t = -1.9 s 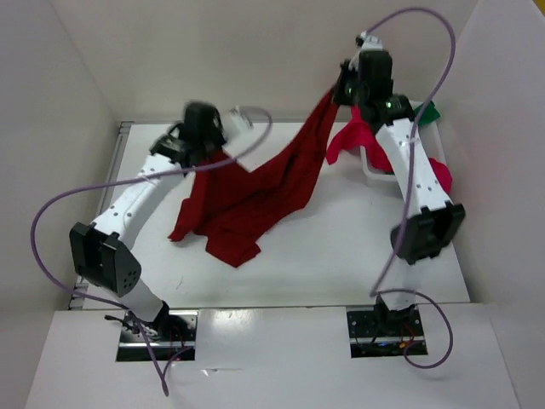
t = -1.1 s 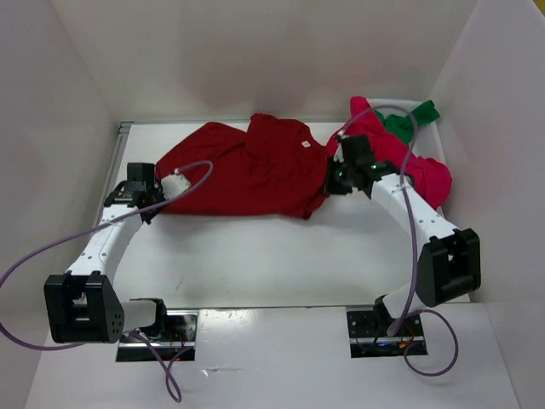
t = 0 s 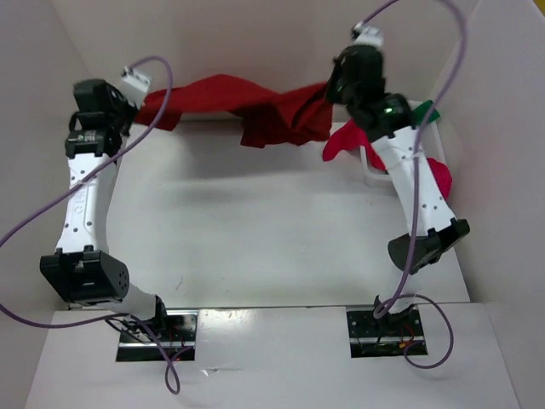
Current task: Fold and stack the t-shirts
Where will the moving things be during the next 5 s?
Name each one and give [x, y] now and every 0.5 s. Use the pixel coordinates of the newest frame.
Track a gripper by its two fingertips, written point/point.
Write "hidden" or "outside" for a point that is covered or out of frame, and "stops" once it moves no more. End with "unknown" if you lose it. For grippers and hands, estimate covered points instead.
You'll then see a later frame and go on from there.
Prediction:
dark red t-shirt: [251, 108] [230, 191] [237, 125] [245, 56] [241, 128] [237, 202] [237, 190] [238, 183] [238, 182] [238, 182] [237, 192]
robot's left gripper: [123, 114]/[123, 114] [140, 223]/[140, 223] [133, 177]/[133, 177] [67, 20]/[67, 20] [130, 161]/[130, 161] [139, 249]/[139, 249] [132, 212]/[132, 212] [139, 206]/[139, 206] [109, 203]/[134, 208] [124, 233]/[149, 236] [147, 234]/[147, 234]
robot's right gripper: [330, 87]/[330, 87] [307, 238]/[307, 238] [310, 164]/[310, 164] [382, 6]/[382, 6] [309, 171]/[309, 171] [314, 251]/[314, 251] [312, 181]/[312, 181] [301, 155]/[301, 155] [301, 166]/[321, 167] [318, 209]/[337, 214] [331, 218]/[331, 218]

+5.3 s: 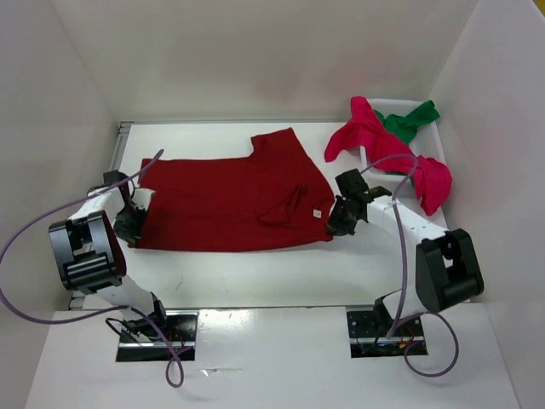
dark red t-shirt: [237, 199] [229, 222] stops
robot's left gripper: [135, 244]/[135, 244] [102, 261]/[122, 270] [183, 160]/[195, 181] [275, 229]/[273, 246] [280, 237]/[280, 247] [273, 237]/[273, 246] [273, 243]/[273, 243] [260, 225]/[260, 225] [249, 225]/[249, 225] [243, 221]/[251, 228] [253, 222]/[260, 228]
robot's right gripper: [329, 234]/[329, 234] [323, 264]/[334, 270] [323, 219]/[326, 220] [325, 238]/[328, 240] [327, 243]/[330, 244] [327, 242]/[330, 243] [327, 242]/[330, 243] [327, 242]/[330, 244] [328, 244]/[331, 246] [303, 219]/[313, 222] [293, 216]/[302, 217]

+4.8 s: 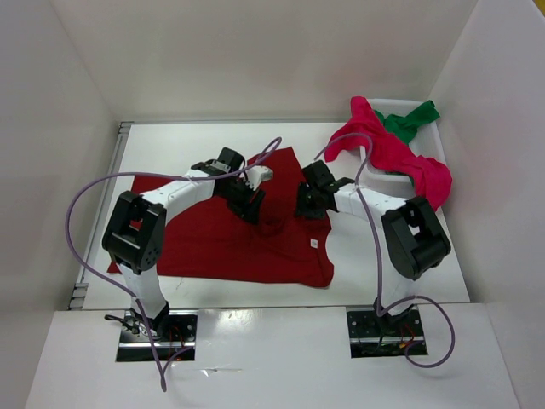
robot's left gripper: [250, 216]/[258, 223] [257, 228]/[257, 228] [251, 220]/[251, 220] [240, 218]/[256, 226] [153, 207]/[179, 213] [104, 249]/[133, 253] [110, 172]/[137, 171] [128, 173]/[151, 171] [127, 174]/[150, 172] [142, 173]/[142, 173] [138, 175]/[138, 175]
robot's right gripper: [295, 215]/[305, 217] [296, 216]/[297, 216] [301, 212]/[301, 212] [300, 206]/[312, 209] [318, 262]/[326, 266] [321, 283]/[328, 287] [277, 151]/[293, 155] [291, 143]/[305, 146] [280, 152]/[287, 153] [286, 156]/[286, 156] [287, 160]/[287, 160]

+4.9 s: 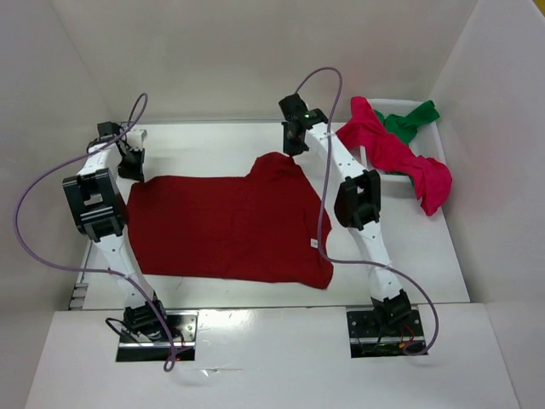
dark red t-shirt: [227, 225] [222, 240] [221, 244] stops
robot's left gripper: [143, 179]/[143, 179] [126, 204]/[126, 204] [111, 223]/[111, 223] [114, 227]/[114, 227] [115, 228]/[115, 228] [115, 228]/[115, 228] [116, 225]/[116, 225] [111, 215]/[113, 216] [212, 186]/[218, 203] [260, 248]/[257, 267] [253, 270]/[253, 270]
robot's right gripper: [290, 155]/[290, 155] [298, 219]/[298, 219] [306, 236]/[306, 236] [305, 256]/[307, 257] [261, 234]/[277, 233] [259, 237]/[266, 235] [251, 256]/[251, 256] [253, 267]/[258, 265] [295, 240]/[299, 240] [308, 251]/[312, 252] [311, 249]/[315, 251]

